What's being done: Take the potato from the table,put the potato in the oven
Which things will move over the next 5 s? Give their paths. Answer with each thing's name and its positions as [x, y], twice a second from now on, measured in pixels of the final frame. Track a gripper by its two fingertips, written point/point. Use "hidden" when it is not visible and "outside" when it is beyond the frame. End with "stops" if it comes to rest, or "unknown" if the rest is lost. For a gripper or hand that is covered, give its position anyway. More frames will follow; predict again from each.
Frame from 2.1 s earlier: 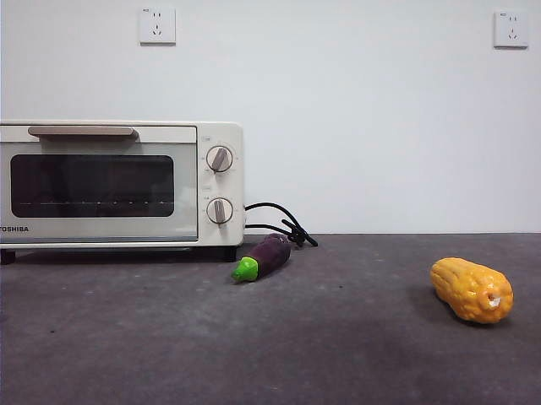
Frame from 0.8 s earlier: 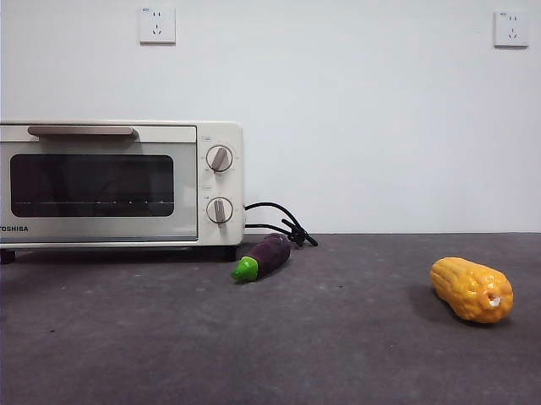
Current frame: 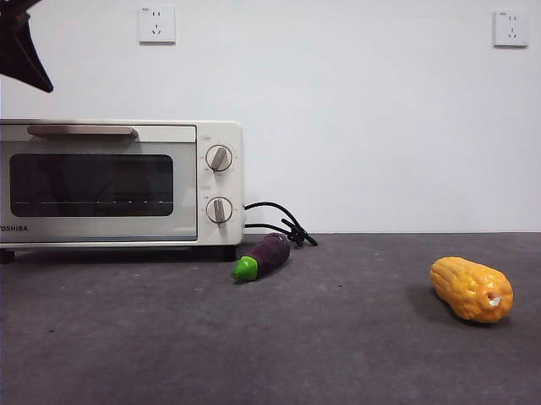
toaster oven door with handle: [96, 183] [96, 183] [95, 183] [94, 184] [91, 187] [90, 206] [90, 221] [89, 228] [88, 250] stops
left gripper: [48, 92]/[52, 89] [56, 126]/[61, 124] [62, 128]/[67, 126] [75, 135]/[80, 133] [63, 146]/[68, 144] [23, 191]/[29, 189] [10, 231]/[16, 230] [7, 235]/[12, 234] [3, 218]/[7, 216] [10, 149]/[16, 148] outside

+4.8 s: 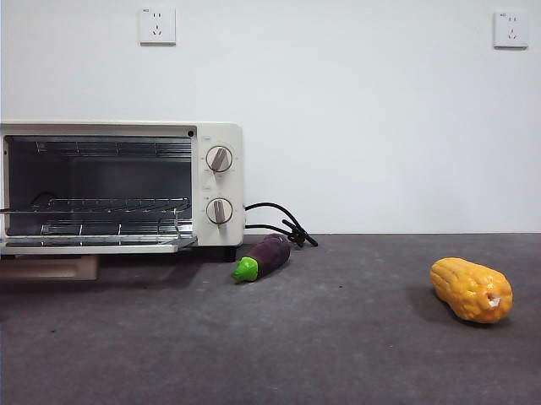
brown potato: hidden hidden hidden hidden hidden hidden hidden hidden [99, 122] [98, 122] [97, 136]
right gripper: outside outside outside [0, 114]/[0, 161] [0, 163]/[0, 201] [0, 243]/[0, 265] [0, 282]/[0, 295] [0, 181]/[0, 194] [68, 136]/[130, 135] [68, 132]/[128, 136] [68, 145]/[124, 151]

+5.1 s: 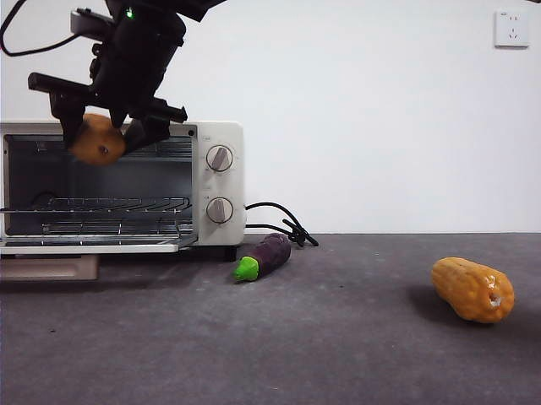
brown potato: [96, 139] [102, 171] [123, 170] [121, 185] [121, 185] [117, 186] [114, 187] stops
right gripper: [68, 149]/[123, 155] [74, 180]/[126, 186] [97, 177]/[146, 181] [91, 190]/[146, 195] [84, 187]/[156, 190] [87, 185]/[162, 181] [75, 140]/[157, 136] [74, 112]/[164, 105] outside outside outside

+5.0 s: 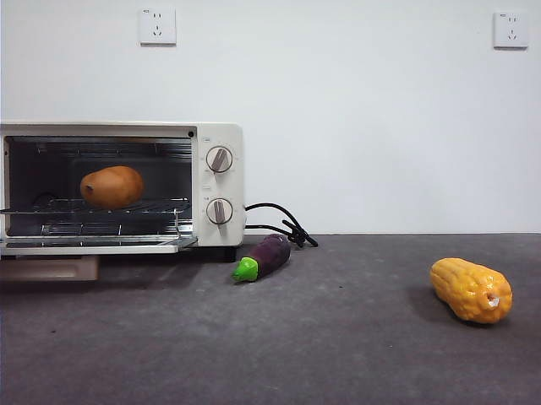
toaster oven door with handle: [88, 250] [88, 250] [88, 250] [88, 250] [88, 250] [88, 250] [88, 250] [89, 248] [91, 229] [91, 209] [92, 194]
brown potato: [112, 187] [112, 187] [112, 187] [112, 187] [112, 187] [112, 187] [112, 187] [113, 187] [117, 181] [120, 175] [124, 174]

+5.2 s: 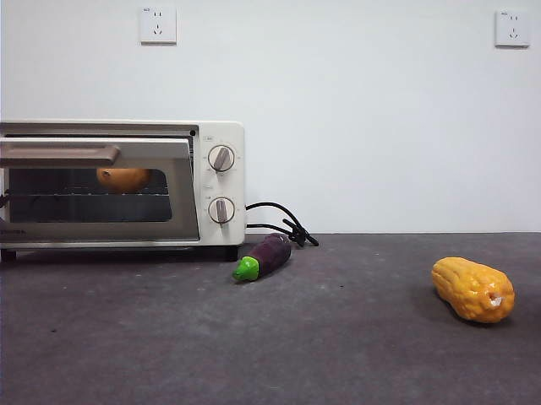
left gripper: outside outside [23, 139]/[27, 136] [49, 128]/[53, 125] [79, 86]/[83, 83] [87, 41]/[91, 39] outside outside outside outside outside

